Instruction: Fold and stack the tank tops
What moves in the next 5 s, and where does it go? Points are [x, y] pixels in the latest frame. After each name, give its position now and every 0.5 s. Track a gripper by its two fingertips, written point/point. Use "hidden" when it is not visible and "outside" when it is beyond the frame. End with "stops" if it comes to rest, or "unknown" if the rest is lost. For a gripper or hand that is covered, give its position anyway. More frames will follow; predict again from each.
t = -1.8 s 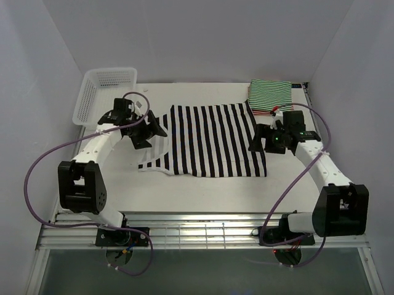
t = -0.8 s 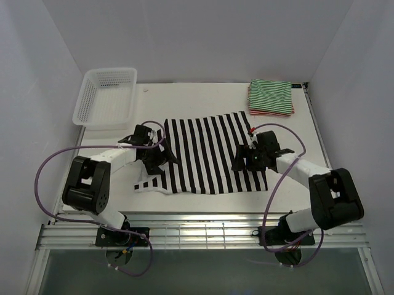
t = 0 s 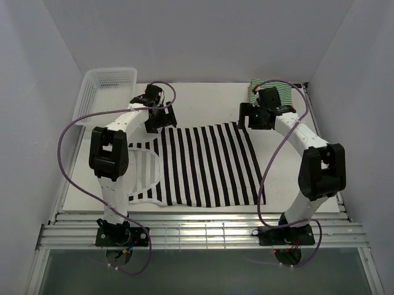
black-and-white striped tank top: [199, 166] [199, 166] [199, 166] [199, 166] [199, 166] [199, 166] [200, 160] [202, 138] [205, 138] [203, 153] [199, 160]
robot's left gripper: [158, 132]/[175, 127] [159, 133]/[171, 130] [158, 130]/[170, 128] [159, 129]/[168, 127] [164, 128]/[164, 128] [164, 128]/[164, 128] [164, 124]/[164, 124] [152, 86]/[152, 86] [134, 87]/[134, 87] [160, 86]/[160, 86] [165, 123]/[182, 118]
robot's right gripper: [238, 127]/[255, 128] [236, 124]/[252, 124] [235, 124]/[251, 124] [234, 123]/[250, 124] [234, 122]/[246, 122] [240, 120]/[242, 121] [243, 115]/[243, 115] [262, 87]/[262, 87] [294, 93]/[294, 93] [267, 92]/[267, 92] [244, 111]/[260, 111]

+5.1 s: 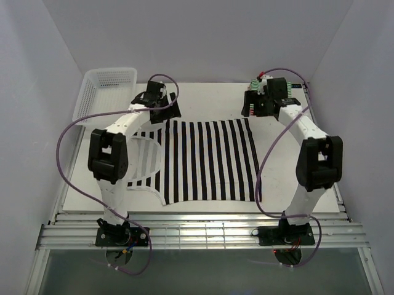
black-and-white striped tank top: [198, 161] [198, 161] [199, 152] [200, 147] [200, 147] [200, 147] [200, 147] [200, 148] [200, 149] [200, 146] [200, 141]
robot's left gripper: [164, 121]/[180, 116] [158, 157]/[174, 150] [162, 140]/[178, 133] [155, 154]/[172, 145] [155, 191]/[170, 181] [164, 188]/[169, 184] [168, 186]/[168, 186] [166, 185]/[166, 185] [165, 185]/[165, 185] [168, 172]/[168, 172] [169, 156]/[169, 156]
robot's right gripper: [242, 113]/[259, 113] [233, 153]/[248, 153] [233, 136]/[248, 137] [241, 146]/[258, 147] [249, 168]/[266, 172] [250, 169]/[267, 174] [250, 175]/[267, 179] [250, 183]/[258, 185] [256, 187]/[256, 187] [255, 175]/[256, 175] [255, 161]/[255, 161]

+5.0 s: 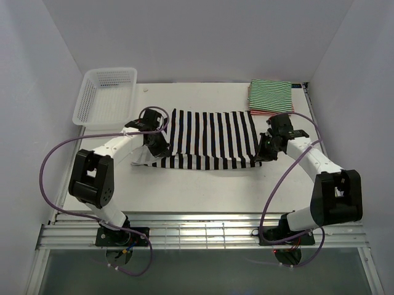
black-and-white striped tank top: [200, 141] [200, 139] [200, 139] [200, 138] [200, 146] [200, 154] stops
robot's left gripper: [169, 155]/[169, 155] [169, 150]/[169, 150] [162, 150]/[176, 141] [164, 151]/[179, 142] [162, 160]/[177, 150] [158, 179]/[174, 169] [163, 127]/[180, 121] [161, 126]/[177, 122] [162, 125]/[173, 123] [168, 125]/[168, 125] [167, 128]/[167, 128]
robot's right gripper: [255, 160]/[255, 160] [255, 155]/[255, 155] [250, 145]/[258, 147] [240, 153]/[255, 157] [239, 158]/[253, 161] [242, 176]/[257, 180] [243, 125]/[259, 128] [241, 123]/[257, 125] [241, 125]/[258, 127] stops

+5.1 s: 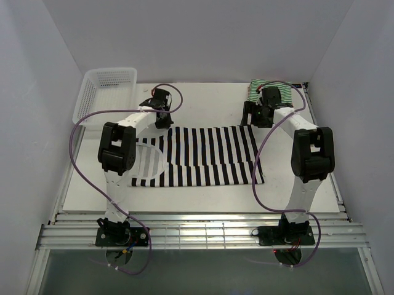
black-and-white striped tank top: [199, 157] [199, 157] [199, 157] [199, 157] [199, 157] [199, 159] [199, 161] [198, 165] [198, 165] [198, 165] [196, 162]
robot's left gripper: [167, 127]/[167, 127] [167, 123]/[168, 123] [166, 127]/[172, 126] [170, 127]/[170, 127] [171, 127]/[171, 127] [169, 133]/[169, 133] [169, 136]/[169, 136] [167, 151]/[167, 151] [166, 159]/[170, 158] [160, 148]/[176, 141] [162, 148]/[177, 140]
robot's right gripper: [242, 125]/[258, 126] [241, 121]/[256, 123] [241, 122]/[256, 123] [240, 124]/[256, 125] [249, 125]/[249, 125] [251, 127]/[251, 127] [254, 135]/[254, 135] [255, 145]/[255, 145] [254, 154]/[257, 154] [243, 146]/[259, 146] [230, 157]/[245, 157]

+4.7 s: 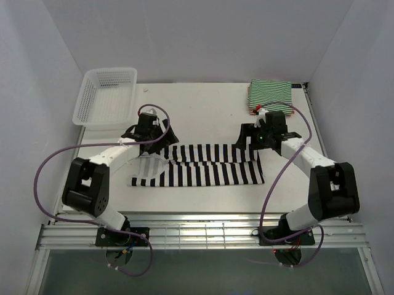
black-and-white striped tank top: [198, 165] [196, 160] [199, 154] [203, 151] [203, 151] [203, 151] [203, 151] [202, 149] [201, 138] [201, 129] [201, 126]
robot's left gripper: [162, 148]/[177, 141] [167, 140]/[181, 132] [203, 110]/[216, 105] [208, 109]/[221, 105] [192, 144]/[207, 141] [180, 206]/[194, 201] [190, 204]/[190, 204] [189, 202]/[189, 202] [193, 170]/[193, 170] [186, 140]/[186, 140] [183, 128]/[183, 128]
robot's right gripper: [236, 145]/[251, 145] [230, 163]/[244, 161] [203, 197]/[215, 189] [208, 193]/[223, 185] [226, 191]/[242, 187] [226, 199]/[242, 198] [231, 199]/[236, 199] [231, 196]/[231, 196] [227, 164]/[227, 164] [225, 129]/[225, 129] [221, 119]/[221, 119]

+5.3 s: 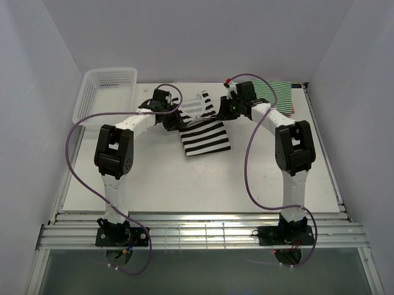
black-and-white striped tank top: [201, 125] [201, 125] [201, 125] [201, 126] [203, 138] [207, 158] [207, 155] [203, 152] stops
robot's left gripper: [180, 129]/[185, 126] [174, 147]/[188, 139] [186, 159]/[189, 157] [189, 158]/[189, 158] [189, 167]/[189, 167] [189, 162]/[189, 162] [183, 149]/[183, 149] [178, 143]/[178, 143] [172, 145]/[181, 136] [176, 137]/[189, 127] [182, 147]/[196, 137]
robot's right gripper: [217, 118]/[220, 118] [222, 139]/[233, 138] [228, 149]/[234, 150] [227, 149]/[229, 149] [232, 158]/[232, 158] [240, 155]/[240, 155] [232, 135]/[232, 135] [223, 127]/[223, 127] [218, 129]/[222, 130] [214, 132]/[225, 130] [209, 156]/[218, 156]

